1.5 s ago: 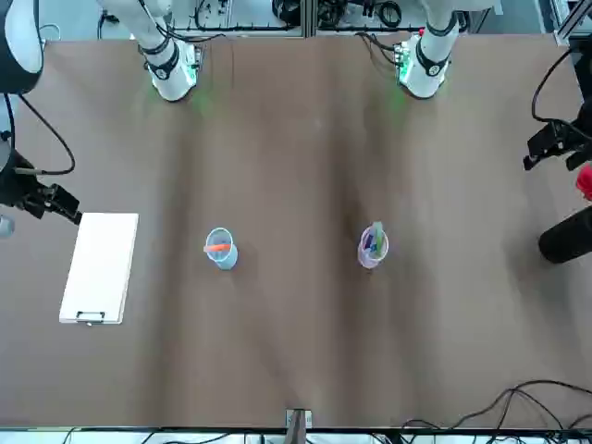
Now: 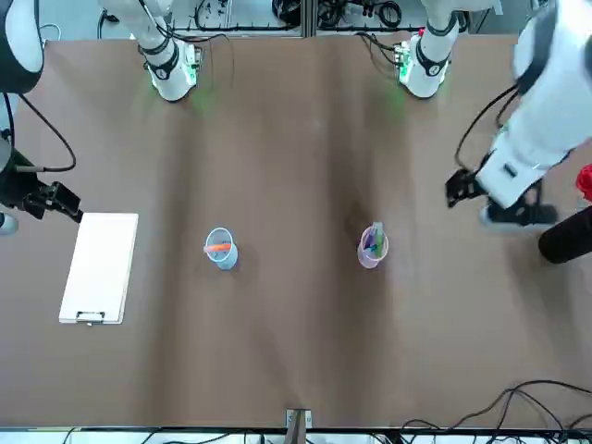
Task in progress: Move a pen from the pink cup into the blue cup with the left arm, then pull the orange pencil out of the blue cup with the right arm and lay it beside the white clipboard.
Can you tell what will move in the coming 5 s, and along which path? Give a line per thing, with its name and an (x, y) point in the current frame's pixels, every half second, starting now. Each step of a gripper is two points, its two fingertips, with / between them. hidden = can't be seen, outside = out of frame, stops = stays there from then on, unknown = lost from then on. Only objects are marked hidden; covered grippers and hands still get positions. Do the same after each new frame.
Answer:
right gripper: (450, 206)/(487, 209) (417, 226)/(450, 229) (385, 245)/(413, 249) (359, 260)/(383, 264) (358, 258)/(382, 262) (358, 255)/(380, 260) (357, 252)/(378, 258) (358, 252)/(378, 257) (359, 251)/(377, 256) (364, 252)/(373, 255) (366, 253)/(372, 254)

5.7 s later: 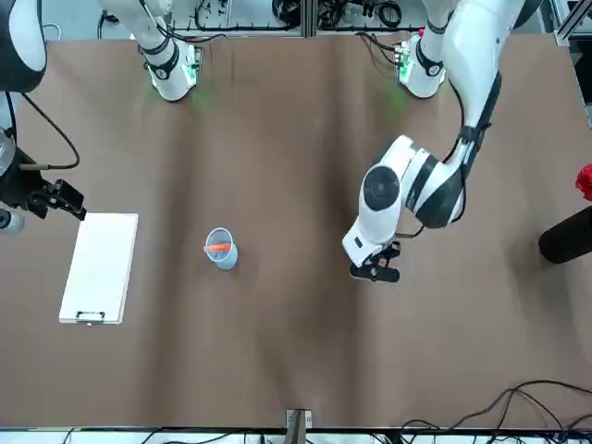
blue pen: hidden hidden (323, 243) (271, 232) (243, 224) (233, 217) (226, 213) (225, 225) (224, 237) (224, 247) (224, 247)
left gripper: (82, 220)/(86, 213) (82, 220)/(86, 212) (82, 219)/(86, 212) (81, 219)/(85, 212) (81, 219)/(85, 212) (81, 219)/(85, 212) (80, 219)/(84, 212) (80, 219)/(84, 212) (80, 219)/(84, 212) (89, 222)/(92, 215) (131, 236)/(134, 228)
right gripper: (366, 253)/(373, 255) (346, 244)/(353, 246) (320, 234)/(327, 235) (271, 222)/(278, 223) (243, 213)/(250, 214) (234, 207)/(240, 208) (226, 203)/(234, 203) (223, 208)/(238, 207) (221, 213)/(242, 211) (227, 219)/(255, 217) (273, 229)/(301, 229)

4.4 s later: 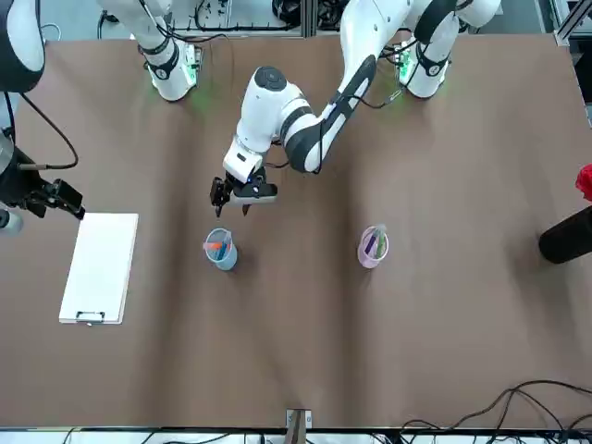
left gripper: (80, 219)/(84, 212) (123, 233)/(125, 226) (164, 247)/(166, 240) (196, 258)/(196, 252) (201, 255)/(201, 249) (209, 254)/(209, 247) stops
right gripper: (218, 216)/(245, 215) (264, 227)/(292, 226) (318, 236)/(349, 237) (408, 235)/(446, 236) (477, 207)/(519, 201) (508, 170)/(551, 166) (513, 164)/(556, 161) stops

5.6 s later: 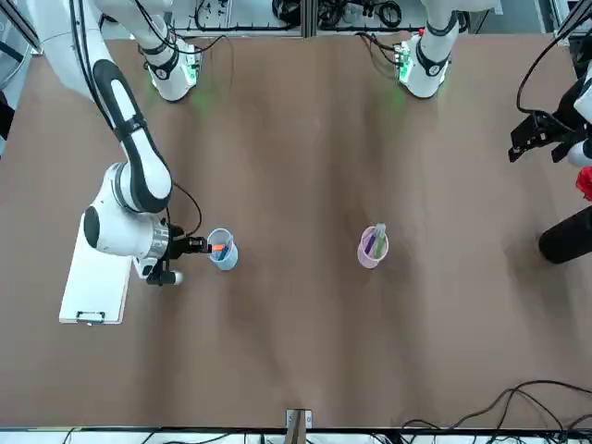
orange pencil: (216, 247) (216, 245) (216, 237) (206, 232) (189, 229) (162, 227) (149, 227) (150, 234) (151, 242) (148, 251) (146, 259)
left gripper: (212, 251)/(212, 246) (211, 248)/(211, 243) (207, 241)/(207, 235) (197, 236)/(197, 230) (180, 234)/(179, 228) (155, 233)/(154, 226) (143, 234)/(141, 228) (145, 243)/(142, 238) (147, 255)/(142, 250) (146, 268)/(141, 264) (147, 276)/(141, 273)
right gripper: (512, 162)/(555, 162) (511, 161)/(554, 162) (511, 161)/(554, 162) (511, 161)/(554, 162) (512, 161)/(555, 162) (516, 163)/(559, 162) (520, 165)/(564, 164) (523, 167)/(567, 166) stops

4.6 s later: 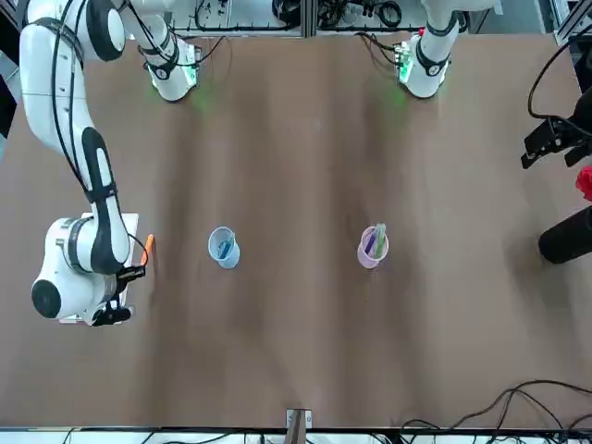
orange pencil: (147, 253) (146, 260) (145, 265) stops
left gripper: (146, 270)/(141, 266) (147, 277)/(141, 275) (147, 282)/(142, 280) (148, 285)/(142, 283) (146, 288)/(140, 285) (142, 292)/(138, 285) (118, 263)/(117, 255) (95, 233)/(96, 224) (72, 203)/(76, 194) (82, 197)/(85, 189) (68, 216)/(72, 207)

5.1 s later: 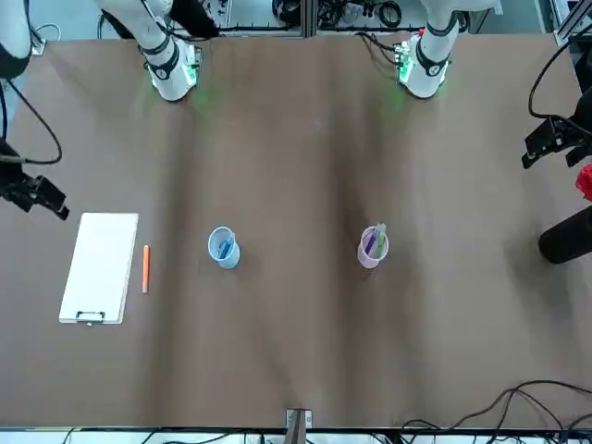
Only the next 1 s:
left gripper: (65, 220)/(68, 211) (72, 219)/(76, 210) (79, 218)/(83, 209)

